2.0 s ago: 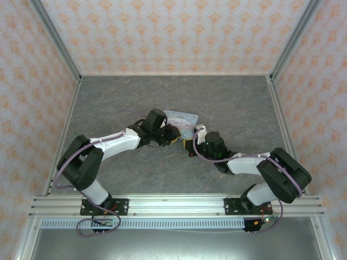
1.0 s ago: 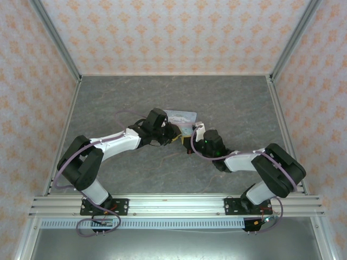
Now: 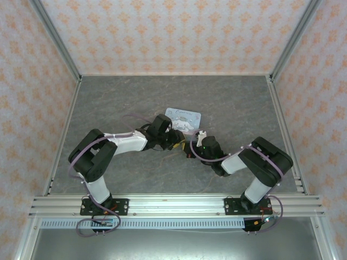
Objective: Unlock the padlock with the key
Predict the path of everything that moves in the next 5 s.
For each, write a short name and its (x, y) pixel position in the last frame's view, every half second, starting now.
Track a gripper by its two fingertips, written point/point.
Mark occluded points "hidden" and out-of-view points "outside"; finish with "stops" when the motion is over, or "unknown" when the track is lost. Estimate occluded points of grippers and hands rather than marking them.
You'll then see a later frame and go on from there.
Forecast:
robot's right gripper: (184, 144)/(184, 144) (184, 145)/(184, 145) (182, 145)/(182, 145) (181, 146)/(181, 146) (182, 145)/(182, 145) (189, 141)/(195, 143) (193, 145)/(201, 142) (187, 155)/(193, 149) (183, 154)/(188, 147) (181, 148)/(185, 143) (182, 145)/(183, 144)

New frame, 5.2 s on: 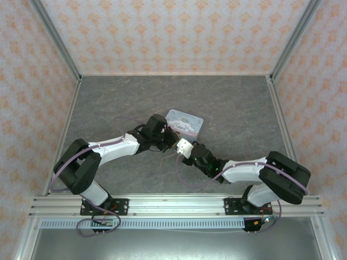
robot's left gripper: (179, 141)/(179, 140) (179, 141)/(179, 140) (175, 143)/(179, 139) (159, 136)/(167, 129) (156, 128)/(166, 120) (159, 127)/(170, 121) (159, 130)/(169, 123) (158, 136)/(168, 130) stops
robot's right gripper: (182, 144)/(182, 144) (182, 144)/(182, 144) (181, 149)/(181, 149) (179, 149)/(179, 149) (181, 148)/(181, 148) (184, 147)/(185, 148) (188, 142)/(194, 144) (184, 139)/(192, 140) (187, 138)/(194, 139) (182, 141)/(187, 142) (182, 141)/(185, 142)

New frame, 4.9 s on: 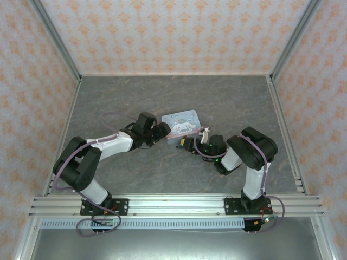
small teal padlock: (180, 145) (180, 144) (181, 144) (184, 143) (186, 142) (189, 144) (195, 151) (197, 159) (198, 163) stops
small silver key: (177, 147) (177, 147) (178, 146) (181, 146) (183, 145) (186, 147) (192, 154) (193, 163) (195, 167) stops
robot's left gripper: (158, 139)/(168, 131) (158, 139)/(168, 131) (158, 139)/(168, 131) (158, 139)/(168, 131) (157, 140)/(168, 132) (146, 140)/(162, 131) (136, 132)/(153, 125) (133, 135)/(151, 128) (129, 135)/(147, 129) (106, 126)/(126, 118) (91, 119)/(113, 112)
robot's right gripper: (182, 141)/(185, 141) (183, 142)/(184, 142) (184, 142)/(184, 142) (189, 141)/(189, 141) (191, 140)/(191, 140) (195, 142)/(195, 142) (199, 151)/(199, 151) (199, 162)/(199, 162) (200, 157)/(203, 158) (212, 137)/(220, 138) (229, 123)/(249, 127)

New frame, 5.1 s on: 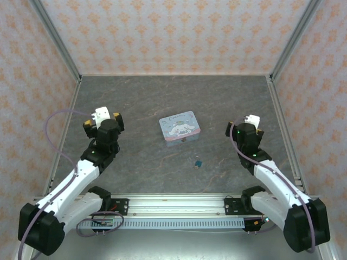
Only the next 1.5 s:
robot's left gripper: (91, 121)/(113, 115) (93, 126)/(114, 122) (96, 127)/(116, 122) (100, 126)/(119, 122)
robot's right gripper: (234, 124)/(254, 129) (240, 124)/(259, 130) (238, 119)/(256, 125) (238, 117)/(256, 123)

